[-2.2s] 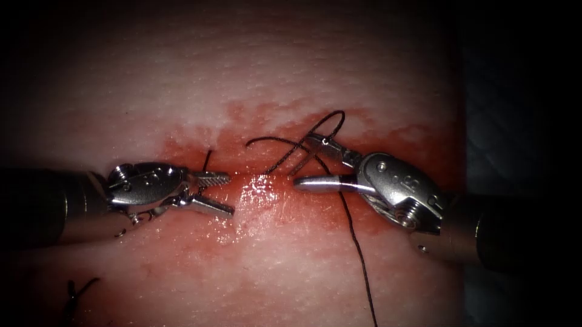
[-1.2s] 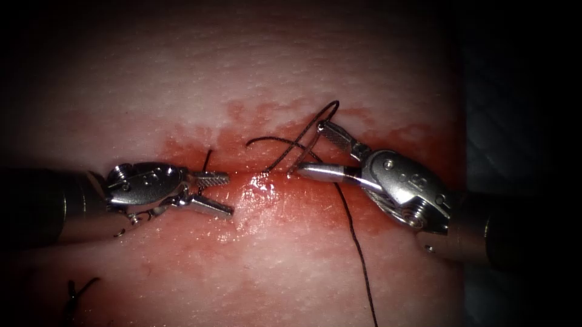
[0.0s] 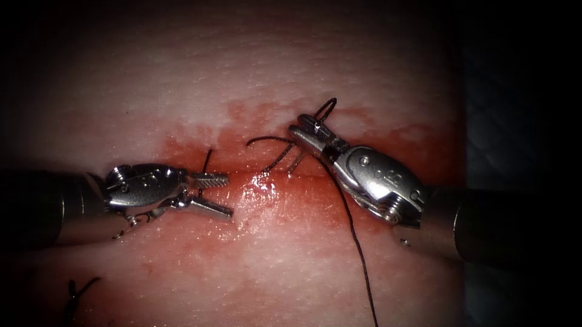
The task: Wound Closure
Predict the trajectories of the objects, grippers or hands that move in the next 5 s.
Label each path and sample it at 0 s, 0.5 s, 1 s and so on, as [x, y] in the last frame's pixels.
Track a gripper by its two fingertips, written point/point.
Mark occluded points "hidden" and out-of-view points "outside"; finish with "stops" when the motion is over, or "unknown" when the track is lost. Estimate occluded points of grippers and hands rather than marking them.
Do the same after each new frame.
curved suture needle: [299, 159] [281, 152] [262, 145] [247, 139] [246, 137] [245, 135] [244, 141] [244, 156] [233, 176] [221, 198] [215, 211]
black suture thread: [328, 175] [325, 174] [322, 173] [320, 172] [320, 170] [320, 168] [320, 170] [321, 174] [290, 189] [272, 207] [266, 219]
left gripper: [227, 181]/[232, 214] [227, 202]/[230, 235] [226, 224]/[229, 257] [227, 244]/[228, 276] [231, 258]/[232, 288] [231, 259]/[232, 286] [230, 258]/[230, 285] [229, 260]/[229, 286] [228, 266]/[228, 291] [226, 273]/[226, 298] [223, 276]/[223, 302]
right gripper: [299, 118]/[290, 130] [274, 106]/[266, 119] [248, 95]/[242, 108] [227, 85]/[223, 99] [226, 81]/[223, 92] [225, 77]/[222, 88] [225, 85]/[222, 92] [226, 104]/[226, 107] [209, 128]/[208, 131] [195, 158]/[194, 160] [193, 180]/[192, 183]

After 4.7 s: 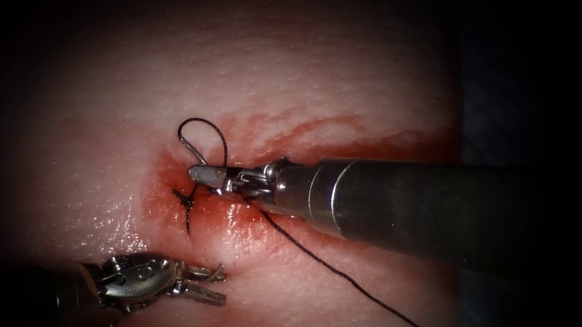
curved suture needle: [216, 207] [215, 213] [217, 205] [227, 187] [234, 183] [240, 190] [229, 216] [226, 223] [229, 217] [234, 209] [239, 201]
black suture thread: [268, 216] [264, 222] [269, 215] [284, 207] [292, 204] [295, 203] [288, 219] [283, 220] [292, 209] [305, 196] [317, 183]
left gripper: [225, 275]/[225, 301] [222, 277]/[222, 302] [221, 268]/[221, 293] [222, 263]/[221, 288] [222, 263]/[221, 287] [221, 266]/[220, 290] [220, 270]/[219, 295] [219, 271]/[218, 297] [223, 260]/[222, 289] [228, 245]/[228, 279] [233, 231]/[233, 269]
right gripper: [190, 171]/[189, 174] [195, 186]/[194, 190] [197, 162]/[192, 175] [201, 129]/[187, 155] [209, 117]/[200, 129] [220, 130]/[217, 134] [208, 164]/[207, 167] [205, 176]/[204, 179] [237, 159]/[236, 171] [276, 136]/[274, 159] [316, 114]/[313, 146]

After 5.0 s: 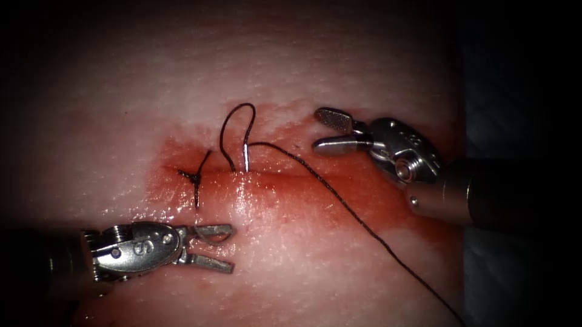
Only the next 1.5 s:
left gripper: [233, 231]/[233, 269] [246, 228]/[246, 255] [256, 224]/[256, 245] [261, 221]/[262, 239]
right gripper: [316, 114]/[313, 146] [299, 129]/[295, 166] [289, 155]/[284, 196] [284, 181]/[280, 226]

